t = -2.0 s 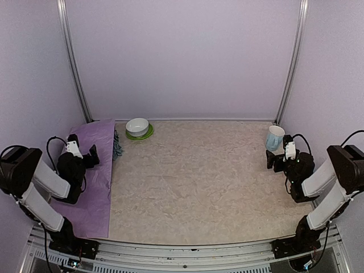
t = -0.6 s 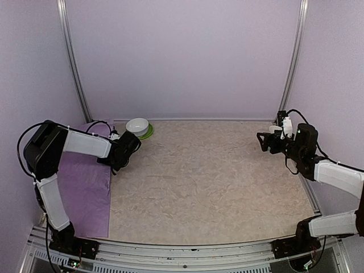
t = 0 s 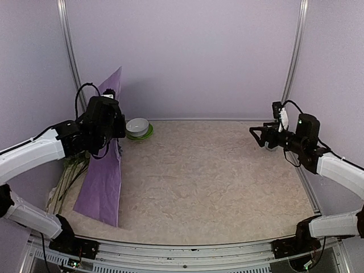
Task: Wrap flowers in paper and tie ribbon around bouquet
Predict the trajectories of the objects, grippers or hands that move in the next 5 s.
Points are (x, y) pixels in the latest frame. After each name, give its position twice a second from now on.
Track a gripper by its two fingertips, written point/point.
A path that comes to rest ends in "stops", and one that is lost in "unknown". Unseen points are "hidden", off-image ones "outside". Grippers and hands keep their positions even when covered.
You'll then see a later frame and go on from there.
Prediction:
purple and pink wrapping paper: (104, 160) (169, 150) (171, 162) (170, 173) (166, 183) (166, 183) (166, 182) (166, 181) (168, 182) stops
robot's left gripper: (117, 121)/(117, 121) (178, 117)/(179, 117) (138, 80)/(138, 80) (145, 146)/(145, 146) (136, 154)/(152, 153) (123, 176)/(142, 179) (124, 194)/(138, 196) (136, 187)/(148, 188) (137, 189)/(154, 194) (90, 160)/(106, 156) (52, 174)/(66, 162)
robot's right gripper: (250, 129)/(263, 125) (210, 147)/(217, 134) (236, 121)/(248, 112) (222, 150)/(231, 149) (201, 185)/(210, 184) (192, 202)/(202, 198) (189, 203)/(200, 199) (183, 203)/(193, 200) (191, 189)/(204, 185) (203, 185)/(217, 178) (205, 184)/(218, 176)

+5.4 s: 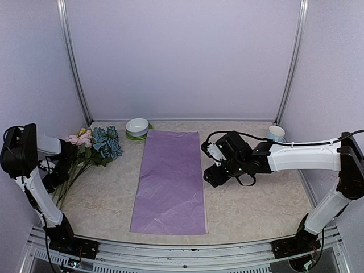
robot's left gripper: (45, 193)/(56, 184) (46, 196)/(55, 184) (47, 194)/(56, 183) (45, 196)/(52, 177) (46, 200)/(53, 181) (56, 193)/(62, 180) (67, 167)/(77, 157) (113, 164)/(131, 163) (126, 198)/(145, 206) (131, 205)/(150, 212) (135, 203)/(153, 210)
robot's right gripper: (205, 178)/(217, 169) (207, 173)/(220, 162) (206, 169)/(219, 157) (205, 168)/(218, 156) (206, 167)/(218, 154) (205, 167)/(218, 154) (207, 163)/(220, 152) (204, 186)/(212, 184) (203, 221)/(212, 219) (189, 219)/(198, 219) (181, 209)/(188, 209)

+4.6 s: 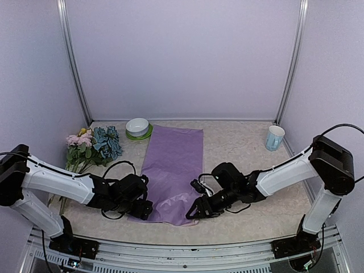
purple and pink wrapping paper: (172, 176) (173, 177) (174, 178) (174, 176) (174, 173) (175, 170) (173, 169) (167, 168) (168, 168) (172, 169) (173, 170)
robot's left gripper: (133, 204)/(152, 211) (135, 204)/(153, 212) (122, 202)/(140, 208) (128, 202)/(146, 207) (134, 199)/(151, 204) (135, 198)/(152, 204) (135, 200)/(152, 206) (142, 185)/(162, 208) (139, 170)/(159, 198) (128, 151)/(148, 171) (143, 155)/(159, 176)
robot's right gripper: (187, 217)/(195, 217) (183, 210)/(190, 210) (200, 208)/(210, 205) (190, 201)/(201, 202) (181, 200)/(190, 202) (173, 191)/(180, 193) (178, 193)/(178, 193) (176, 153)/(176, 153) stops

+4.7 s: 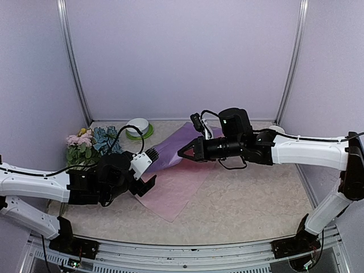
purple and pink wrapping paper: (173, 169) (173, 170) (171, 171) (164, 171) (158, 171) (153, 174) (167, 166) (182, 162) (189, 168) (192, 177) (193, 181)
robot's left gripper: (138, 156)/(155, 176) (146, 158)/(155, 168) (127, 141)/(127, 141) (108, 169)/(108, 169) (107, 170)/(107, 170) (108, 171)/(109, 170) (108, 164)/(109, 164) (116, 170)/(116, 169) (122, 182)/(126, 177) (119, 182)/(129, 176) (114, 175)/(125, 169)
robot's right gripper: (179, 154)/(179, 154) (179, 154)/(179, 154) (209, 131)/(223, 131) (225, 156)/(243, 154) (217, 160)/(233, 156) (193, 156)/(200, 158) (217, 151)/(217, 151) (255, 155)/(255, 155) (264, 165)/(264, 165) (267, 157)/(278, 155) (244, 165)/(255, 162)

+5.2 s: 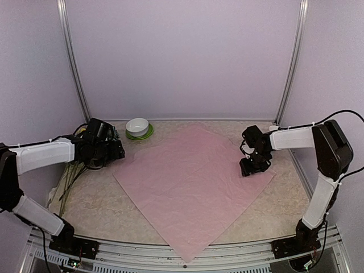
pink rose stem: (74, 160) (74, 160) (72, 160) (86, 132) (131, 90) (173, 95) (183, 114) (191, 144) (191, 158) stops
pink rose stem: (72, 163) (72, 163) (72, 163) (69, 163) (69, 163) (69, 163) (69, 163) (69, 163) (69, 163) (68, 164) (76, 125)
robot's left gripper: (106, 158)/(124, 153) (71, 159)/(81, 155) (73, 170)/(81, 168) (79, 139)/(79, 139) (153, 102)/(153, 102) (176, 109)/(176, 109) (120, 121)/(140, 113) (77, 147)/(95, 137) (63, 162)/(75, 157) (62, 172)/(70, 171) (66, 138)/(67, 138)
robot's right gripper: (243, 175)/(254, 171) (246, 166)/(256, 163) (244, 161)/(255, 158) (244, 160)/(255, 156) (176, 143)/(185, 129) (165, 140)/(165, 140) (182, 141)/(183, 141) (188, 160)/(196, 161) (201, 149)/(211, 148) (202, 155)/(211, 153) (203, 154)/(213, 152)

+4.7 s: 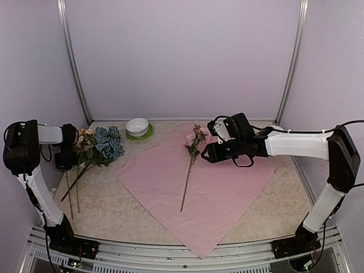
pink rose stem: (68, 165) (97, 100) (172, 92) (192, 113) (205, 142) (215, 157) (222, 159) stops
pale peach rose stem: (80, 162) (80, 162) (80, 162) (80, 162) (80, 162) (80, 162) (79, 160) (87, 140) (126, 99) (174, 93) (175, 118)
robot's left gripper: (65, 169)/(66, 169) (93, 101)/(94, 100) (178, 108)/(179, 107) (149, 109)/(168, 102) (84, 152)/(102, 147) (72, 164)/(81, 161) (79, 170)/(80, 169) (77, 147)/(78, 146) (142, 108)/(143, 108) (178, 106)/(179, 106) (152, 125)/(173, 120)
robot's right gripper: (202, 155)/(212, 153) (198, 148)/(208, 144) (168, 142)/(173, 132) (190, 138)/(190, 138) (196, 165)/(204, 167) (204, 155)/(213, 156) (205, 157)/(214, 157) (205, 155)/(215, 155) (178, 150)/(189, 142) (165, 141)/(167, 138) (193, 152)/(193, 152)

